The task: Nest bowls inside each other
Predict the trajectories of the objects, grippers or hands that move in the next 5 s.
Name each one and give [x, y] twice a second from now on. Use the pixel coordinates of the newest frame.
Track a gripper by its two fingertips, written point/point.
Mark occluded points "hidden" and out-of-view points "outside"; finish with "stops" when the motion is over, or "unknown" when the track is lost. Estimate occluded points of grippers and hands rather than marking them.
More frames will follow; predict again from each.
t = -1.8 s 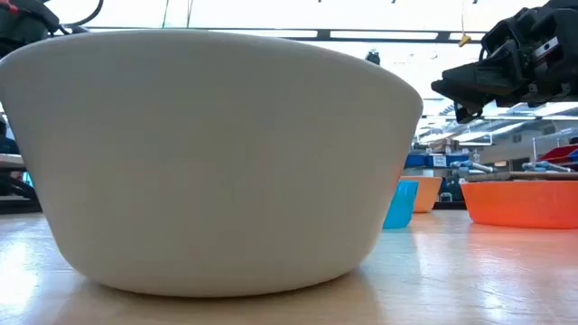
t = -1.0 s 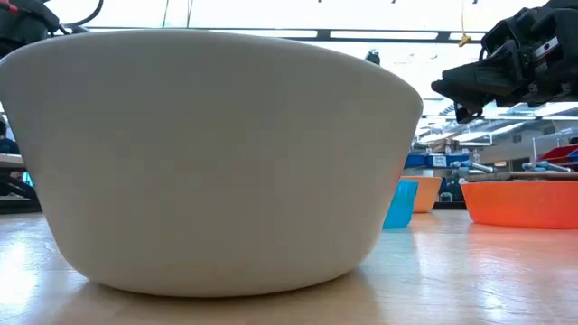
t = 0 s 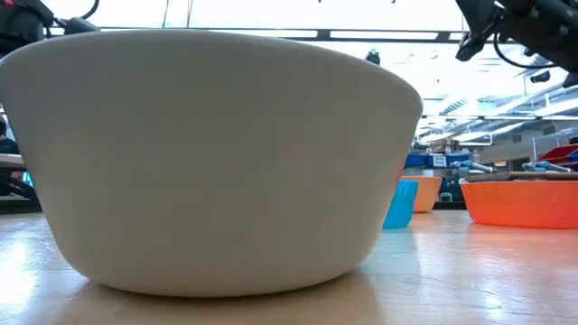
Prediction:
beige bowl: [208, 162] [208, 162] [208, 162] [208, 162] [208, 162] [208, 162] [208, 162] [208, 162] [208, 162] [208, 162] [247, 119]
robot's left gripper: [165, 93]/[166, 95] [163, 66]/[162, 68] [154, 33]/[151, 25] [144, 5]/outside [211, 22]/[209, 15] [201, 43]/[195, 38] [141, 44]/[130, 27] [96, 52]/[79, 22] [81, 64]/[69, 27] [85, 97]/[73, 49] [111, 42]/outside
robot's right gripper: outside outside outside outside/[402, 6] [412, 11]/[417, 13] [452, 62]/[456, 64] [454, 79]/[457, 91] [417, 70]/[420, 103] [361, 111]/[371, 143] [357, 117]/[368, 145] [347, 129]/[360, 157]

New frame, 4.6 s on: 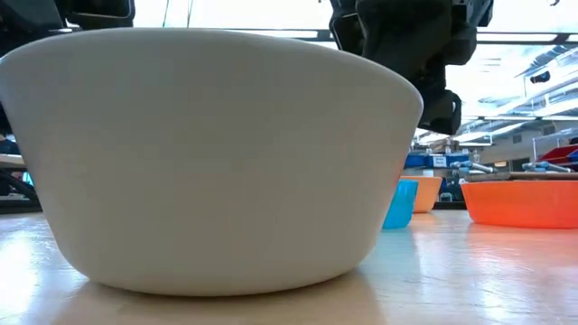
beige bowl: [208, 162] [257, 108] [307, 53] [356, 56] [381, 112] [387, 159] [383, 188] stops
pink bowl: hidden hidden [340, 190] [340, 190] [340, 190] [330, 190] [319, 190] stops
green bowl: hidden hidden [260, 200] [260, 200] [260, 200] [255, 200] [247, 200] stops
light orange bowl: [397, 194] [397, 194] [397, 194] [397, 194] [397, 194] [390, 194] [382, 194] stops
robot's left gripper: [89, 107]/[77, 59] [107, 31]/outside outside outside outside outside outside outside [199, 21]/[202, 8] [195, 30]/[198, 18] [195, 28]/[196, 15]
robot's right gripper: [360, 116]/[371, 145] [342, 143]/[355, 171] [336, 163]/[337, 165] [371, 49]/[371, 49] [405, 107]/[405, 107] [412, 150]/[412, 150] [430, 154]/[441, 152] [388, 64]/[398, 73] [350, 126]/[365, 132] [354, 150]/[369, 154] [350, 160]/[365, 164]

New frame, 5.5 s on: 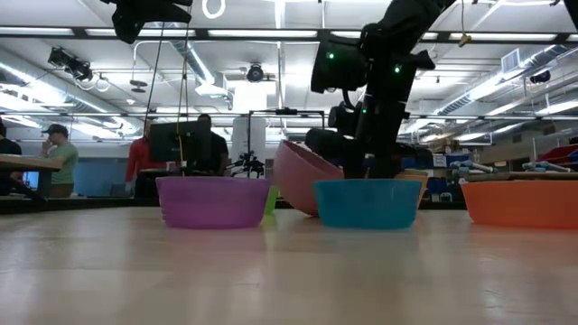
pink bowl: [312, 179] [297, 179] [303, 152] [337, 135] [372, 152] [380, 179] [381, 185] stops
red-orange bowl: [527, 204] [527, 204] [527, 204] [527, 204] [527, 204] [527, 204] [527, 204] [527, 204] [525, 198] [516, 166] [508, 135]
blue bowl: [368, 203] [402, 205] stops
robot's left gripper: [193, 26]/[194, 12] [193, 26]/[194, 13] [193, 26]/[194, 13] [193, 27]/[194, 13] [192, 25]/[193, 9] [192, 25]/[193, 10] [179, 53]/[180, 42] stops
robot's right gripper: [349, 201]/[363, 202] [338, 198]/[341, 199] [328, 175]/[328, 175] [374, 125]/[374, 125] [407, 144]/[407, 144] [416, 140]/[431, 140] [463, 105]/[476, 107] [532, 139]/[537, 138] [528, 187]/[530, 178] [514, 215]/[516, 208] [491, 140]/[491, 140]

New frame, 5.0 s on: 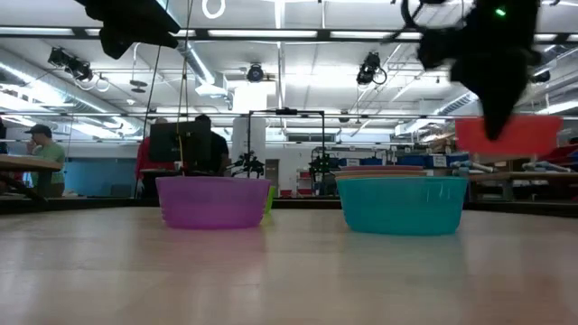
red-orange bowl: [508, 135] [390, 118] [378, 162] hidden hidden hidden hidden hidden hidden hidden hidden
blue bowl: [402, 205] [402, 205] [402, 205] [402, 205] [402, 205] [402, 205] [422, 206] [406, 192] [390, 178] [374, 163] [373, 165]
robot's left gripper: [180, 51]/[182, 39] [192, 28]/[194, 13] [192, 28]/[194, 13] [191, 31]/[192, 17] [191, 31]/[192, 17] [190, 32]/[192, 18] [190, 33]/[191, 19] [190, 33]/[191, 19] [190, 33]/[191, 19] [189, 33]/[190, 18] [169, 63]/[171, 50]
robot's right gripper: [491, 140]/[491, 140] [371, 117]/[371, 117] [363, 150]/[368, 151] [371, 127]/[381, 133] [427, 144]/[438, 148] [427, 189]/[441, 192] [429, 203]/[430, 204] [384, 109]/[384, 109] [385, 146]/[385, 146] [389, 156]/[397, 155] [396, 126]/[408, 122]

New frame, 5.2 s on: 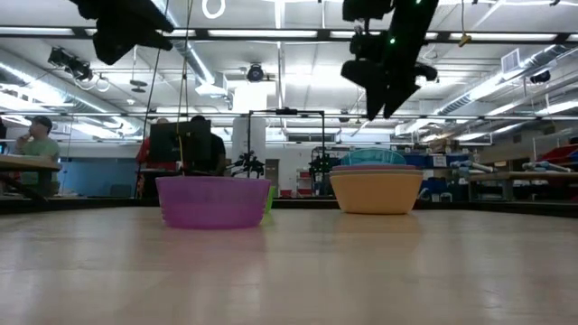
purple bowl: [213, 202] [213, 202] [213, 202] [213, 202] [213, 202] [238, 175] [296, 146] [365, 127] [372, 150] hidden hidden
robot's left gripper: [175, 55]/[176, 40] [181, 43]/[181, 28] [151, 61]/[150, 42] [171, 147]/[180, 136] [171, 181]/[183, 178] [195, 197]/[202, 195] [306, 71]/[306, 71] [349, 116]/[349, 116] [344, 149]/[347, 148] [301, 135]/[309, 134] [232, 137]/[236, 135]
robot's right gripper: [370, 120]/[383, 118] [374, 168]/[387, 163] [419, 87]/[432, 89] [491, 43]/[500, 55] [497, 79]/[506, 83] [495, 79]/[503, 82] [489, 77]/[498, 81] [491, 76]/[500, 80] [491, 74]/[500, 79] [492, 73]/[501, 79] [494, 66]/[504, 74]

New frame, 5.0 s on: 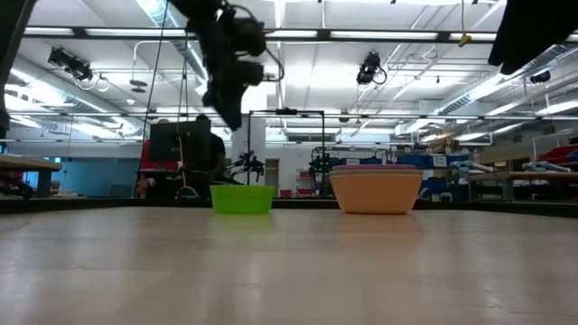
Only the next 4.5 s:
green bowl: [242, 200] [242, 200] [251, 191] [262, 181] [286, 162] [337, 121] [361, 128] [364, 148] [374, 174] [374, 174]
robot's left gripper: [234, 132]/[238, 129] [219, 176]/[226, 177] [216, 182]/[226, 182] [220, 209]/[227, 209] [289, 162]/[289, 162] [336, 118]/[336, 118] [347, 147]/[347, 146] [345, 156]/[349, 154] [347, 156]/[353, 151] [353, 43]/[353, 31]
robot's right gripper: [495, 66]/[505, 74] [487, 66]/[497, 74] [479, 68]/[490, 75] [480, 68]/[490, 75] [481, 69]/[491, 76] [483, 70]/[492, 76] [484, 71]/[494, 77] [482, 71]/[492, 77] [480, 70]/[488, 75] [449, 34]/[449, 43]

